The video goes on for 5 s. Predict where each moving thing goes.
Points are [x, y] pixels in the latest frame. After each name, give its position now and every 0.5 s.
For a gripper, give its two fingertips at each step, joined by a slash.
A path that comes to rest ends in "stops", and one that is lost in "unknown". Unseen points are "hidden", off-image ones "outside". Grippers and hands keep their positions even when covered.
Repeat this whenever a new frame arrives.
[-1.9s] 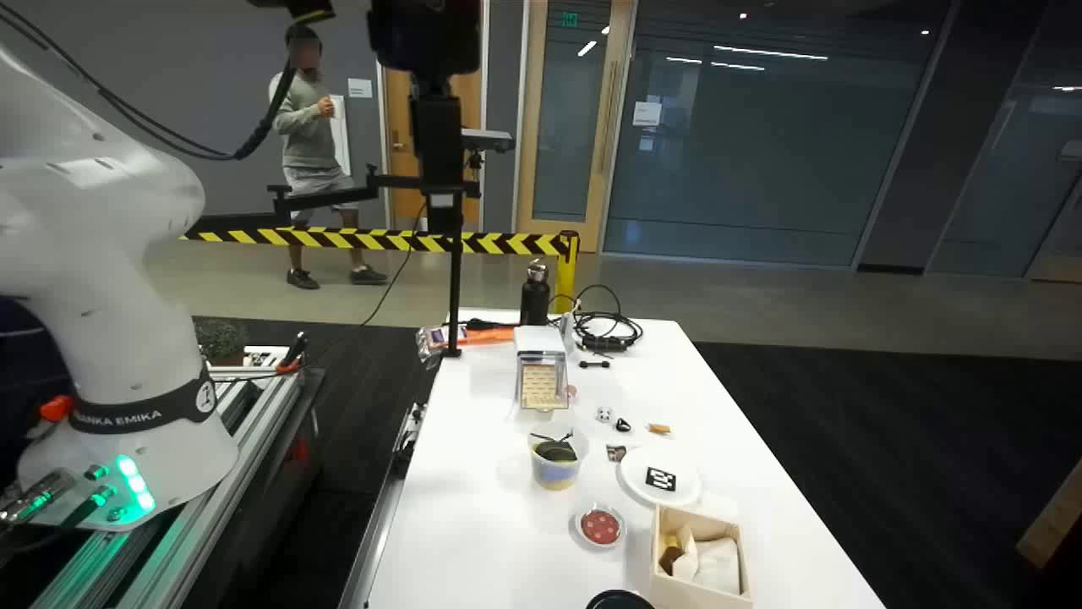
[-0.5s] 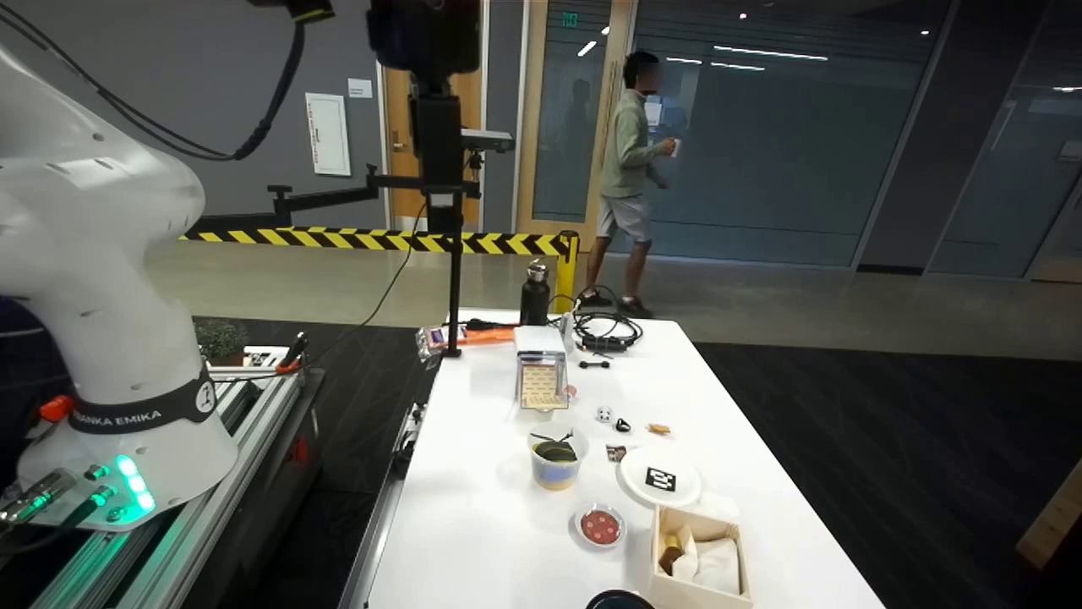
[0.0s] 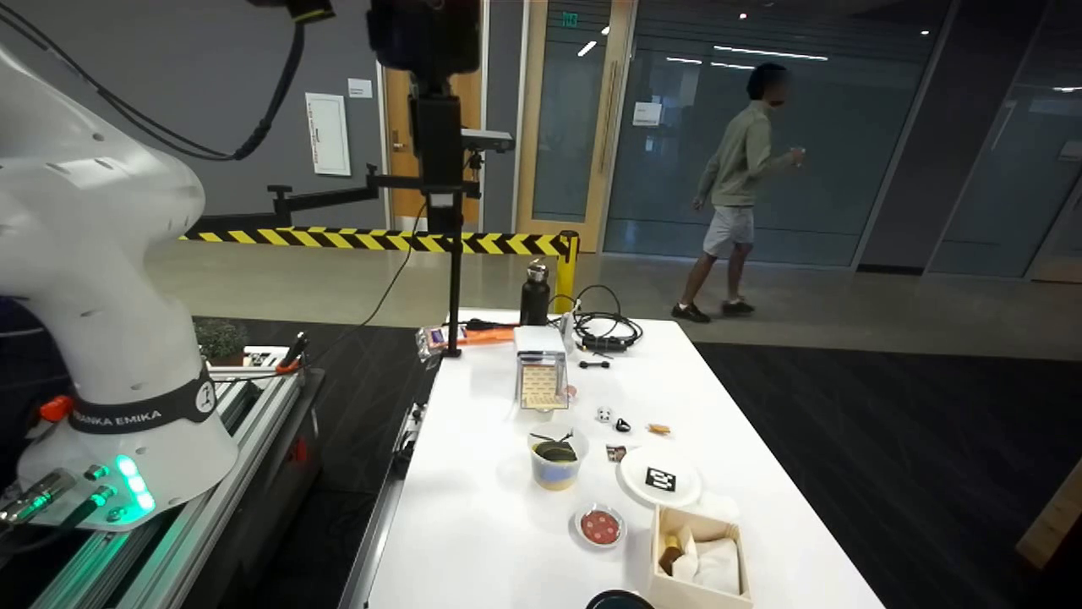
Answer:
gripper: [441, 233]/[434, 198] [441, 233]/[434, 198] [441, 233]/[434, 198] [441, 233]/[434, 198] [441, 233]/[434, 198] [441, 233]/[434, 198] [441, 233]/[434, 198] [443, 233]/[435, 199] [556, 206]/[513, 189] [655, 210]/[590, 207] [696, 245]/[635, 239]

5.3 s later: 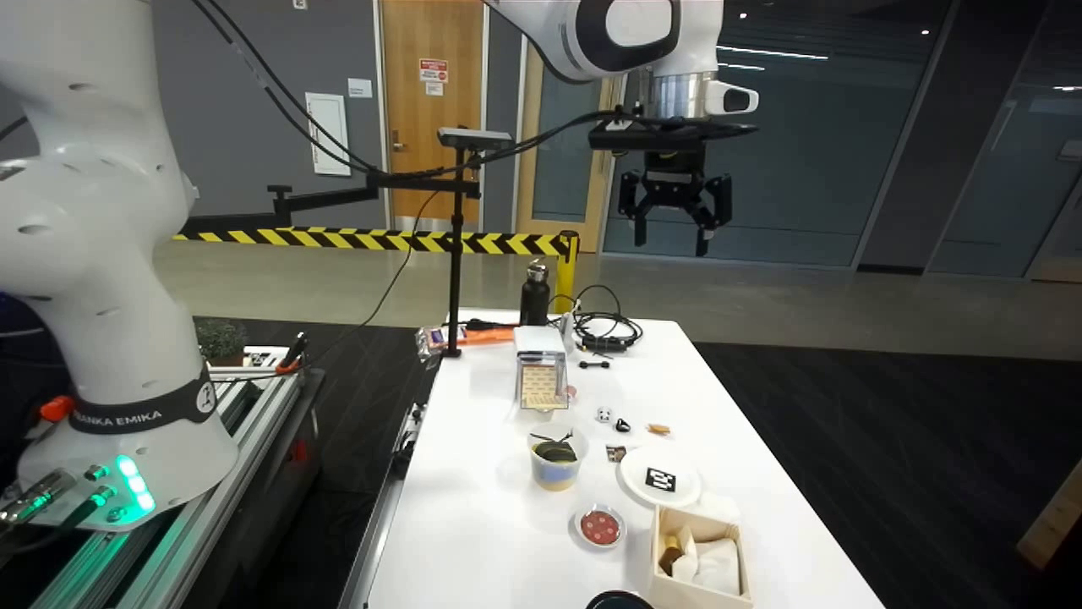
gripper: [702, 254]/[645, 246] [703, 257]/[648, 246] [697, 296]/[662, 278] [711, 347]/[687, 322] [689, 400]/[673, 371] [674, 418]/[664, 388] [675, 421]/[665, 391] [689, 474]/[681, 439] [679, 497]/[673, 462] [665, 498]/[659, 463] [678, 496]/[672, 461]

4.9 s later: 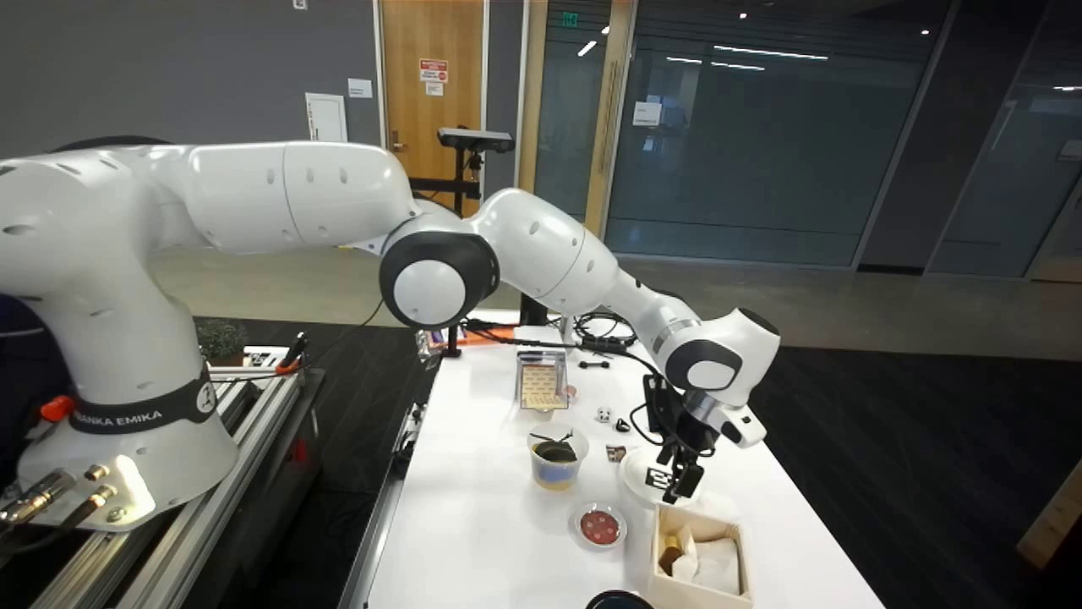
gripper: [668, 502]/[662, 467] [690, 481]/[682, 447] [684, 489]/[677, 455] [671, 517]/[666, 480] [668, 517]/[663, 480] [660, 507]/[654, 472] [658, 505]/[653, 481] [655, 497]/[654, 492] [659, 494]/[658, 492] [680, 478]/[679, 477] [680, 485]/[679, 483]

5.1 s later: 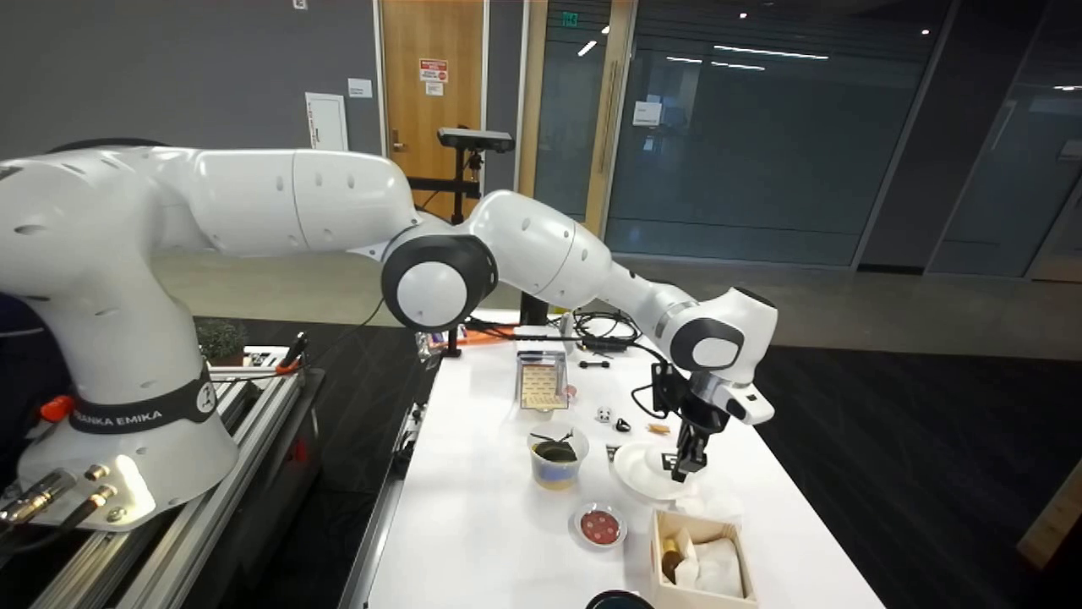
clear lid with black label: [675, 462] [681, 478] [687, 477] [681, 474] [650, 471] [621, 465] [597, 458] [585, 453] [585, 453] [591, 449] [623, 429]
plastic cup with blue and yellow label: [556, 458] [556, 458] [556, 458] [555, 458] [550, 458] [543, 458] [533, 458] stops
white paper plate: [653, 470] [653, 470] [655, 471] [651, 472] [635, 472] [615, 470] [603, 471] stops
gripper: [678, 481]/[678, 479] [680, 497]/[680, 495] [698, 517]/[698, 515] [679, 497]/[679, 495] [650, 495]/[650, 492] [609, 497]/[609, 494] [586, 482]/[587, 480] [577, 478]/[577, 476] [577, 478]/[578, 476] [577, 478]/[578, 476] [591, 472]/[591, 470]

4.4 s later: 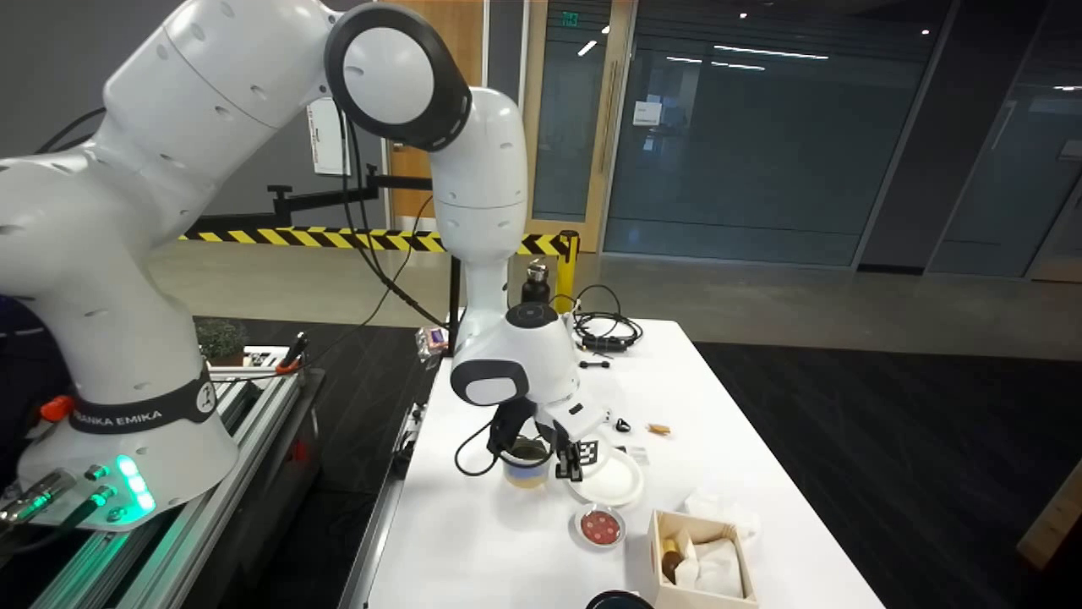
clear lid with black label: [585, 453] [617, 433] [649, 413] [600, 421] [557, 427] [539, 427] [541, 425] [543, 427] [541, 425] [528, 414] [514, 403]
gripper: [577, 478]/[578, 476] [581, 477]/[581, 474] [647, 439]/[647, 437] [621, 452]/[620, 450] [554, 448]/[554, 446] [545, 448]/[544, 445] [547, 445]/[547, 443] [551, 447]/[550, 445] [551, 447]/[551, 445] [521, 467]/[521, 465] [506, 464]/[505, 462]

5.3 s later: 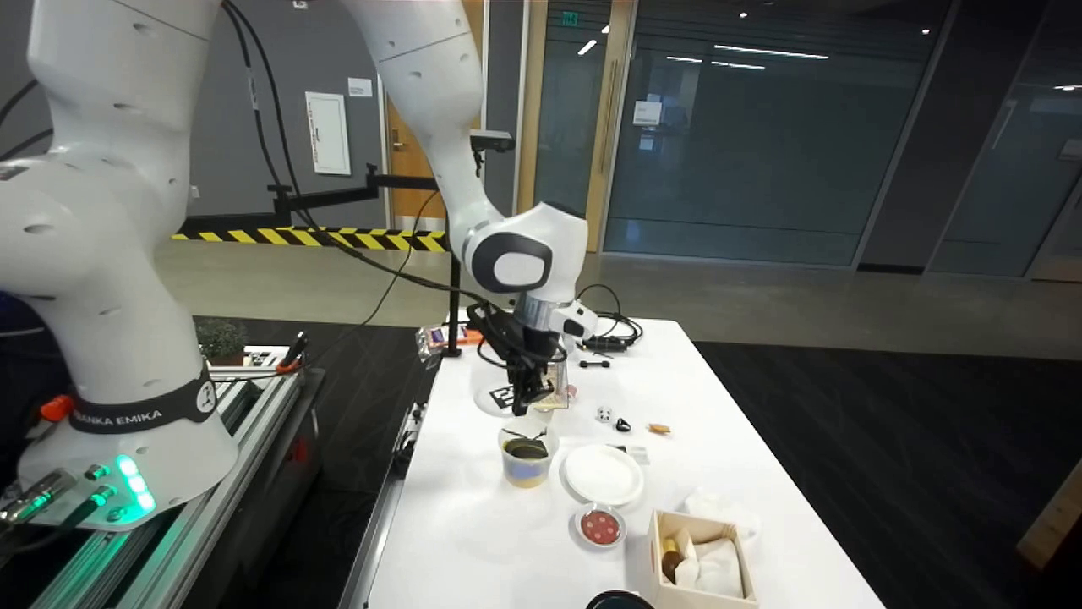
clear lid with black label: [506, 396] [536, 393] [566, 390] [587, 390] [575, 404] [562, 426] [550, 437] [535, 434] [525, 433] stops
gripper: [520, 416]/[519, 415] [553, 369]/[551, 368] [598, 393]/[596, 392] [608, 406]/[607, 404] [595, 423]/[594, 421] [569, 447]/[568, 445] [575, 460]/[574, 458] [543, 454]/[542, 452] [537, 447]/[536, 445] [538, 453]/[537, 451] [536, 457]/[535, 455]

